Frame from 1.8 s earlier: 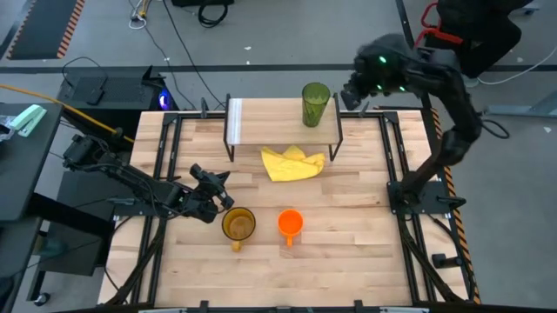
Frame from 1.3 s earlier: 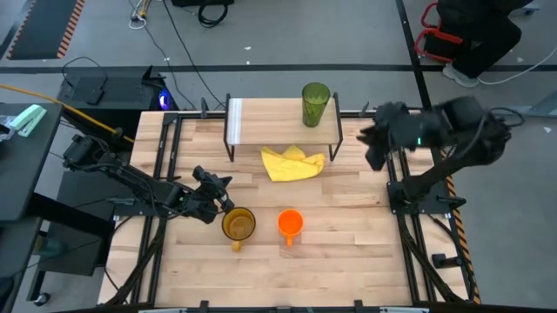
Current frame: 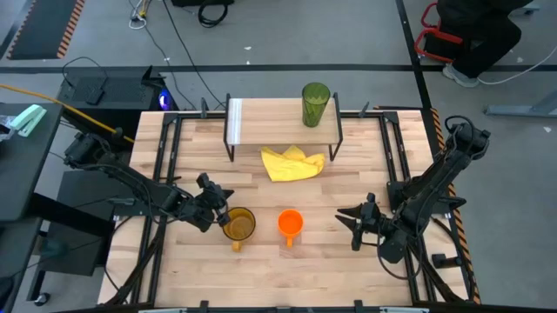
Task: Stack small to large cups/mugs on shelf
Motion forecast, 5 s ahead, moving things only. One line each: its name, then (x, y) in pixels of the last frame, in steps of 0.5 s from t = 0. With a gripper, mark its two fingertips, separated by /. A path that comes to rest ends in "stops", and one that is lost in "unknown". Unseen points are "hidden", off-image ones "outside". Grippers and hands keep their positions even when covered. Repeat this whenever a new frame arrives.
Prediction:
robot's left gripper: (234, 191)/(234, 192) (223, 190)/(223, 190) (217, 197)/(217, 197) (214, 193)/(214, 193) (205, 193)/(205, 194) (211, 212)/(211, 212) (209, 221)/(208, 223) (214, 223)/(213, 226) (231, 223)/(231, 226) (227, 234)/(227, 237) (223, 224)/(223, 227)

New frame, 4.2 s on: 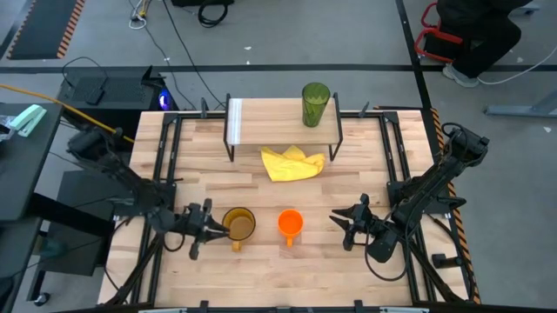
robot's left gripper: (230, 231)/(229, 235) (225, 233)/(224, 236) (223, 222)/(223, 225) (227, 219)/(227, 222) (232, 219)/(233, 222) (235, 219)/(235, 222) (236, 205)/(236, 205) (231, 204)/(232, 207) (236, 208)/(239, 213) (238, 213)/(241, 219) (239, 215)/(241, 220)

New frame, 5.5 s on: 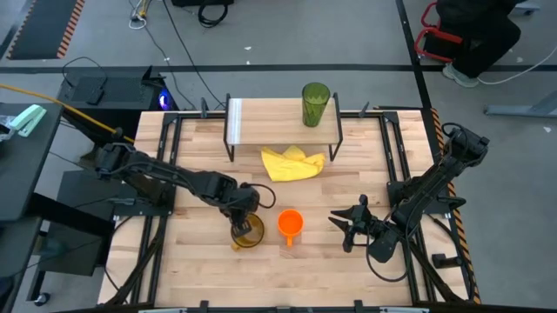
amber glass mug: (247, 231) (248, 224) (257, 200) (267, 169) (268, 148) (270, 127) (273, 119) (277, 118) stops
robot's left gripper: (243, 216)/(243, 217) (243, 214)/(243, 215) (253, 194)/(254, 195) (257, 152)/(258, 152) (261, 117)/(262, 118) (257, 110)/(258, 110) (264, 108)/(264, 108) (266, 111)/(267, 112) (267, 111)/(270, 112) (268, 109)/(272, 110) (264, 99)/(270, 101)

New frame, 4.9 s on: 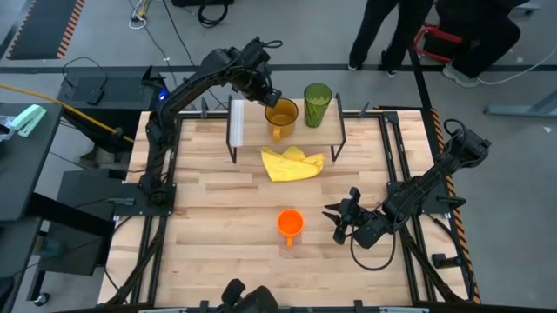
robot's left gripper: (266, 101)/(272, 104) (242, 103)/(248, 108) (224, 116)/(229, 121) (211, 126)/(216, 130) (220, 136)/(224, 140) (224, 138)/(228, 142) stops
robot's right gripper: (322, 212)/(325, 206) (323, 213)/(325, 207) (328, 217)/(330, 211) (325, 208)/(328, 203) (310, 181)/(314, 175) (307, 121)/(309, 120) (292, 103)/(292, 102) (296, 92)/(296, 92) (298, 94)/(298, 94) (298, 98)/(298, 98) (304, 99)/(304, 99)

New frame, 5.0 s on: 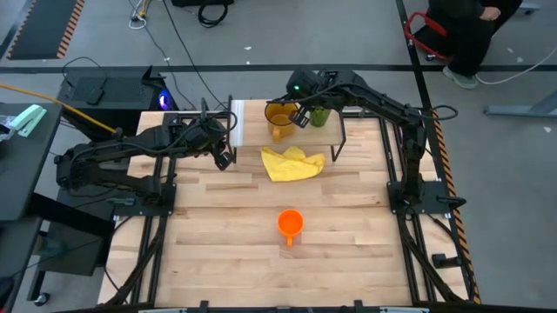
robot's left gripper: (225, 138)/(228, 141) (227, 137)/(230, 140) (245, 127)/(247, 129) (252, 121)/(254, 122) (261, 122)/(261, 122) (271, 121)/(272, 122) (264, 123)/(265, 123) (242, 163)/(243, 164) (231, 193)/(232, 194) (234, 204)/(234, 204) (239, 206)/(239, 207)
robot's right gripper: (304, 99)/(304, 99) (296, 109)/(296, 109) (302, 152)/(302, 152) (335, 195)/(335, 195) (333, 201)/(333, 201) (331, 202)/(332, 201) (331, 203)/(331, 203) (332, 214)/(332, 213) (337, 232)/(337, 230) (320, 240)/(322, 236) (303, 249)/(304, 243)

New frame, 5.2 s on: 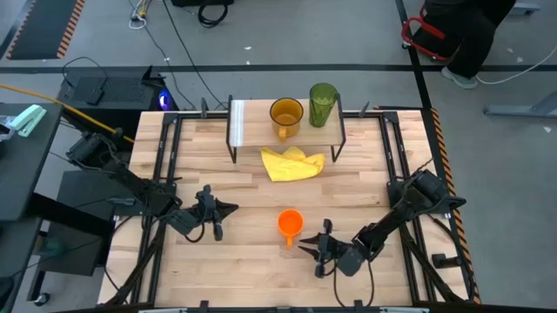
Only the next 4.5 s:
robot's right gripper: (298, 247)/(300, 241) (295, 251)/(296, 245) (287, 250)/(288, 245) (285, 250)/(286, 244) (288, 240)/(289, 236) (291, 233)/(292, 229) (298, 230)/(300, 226) (296, 236)/(298, 231) stops

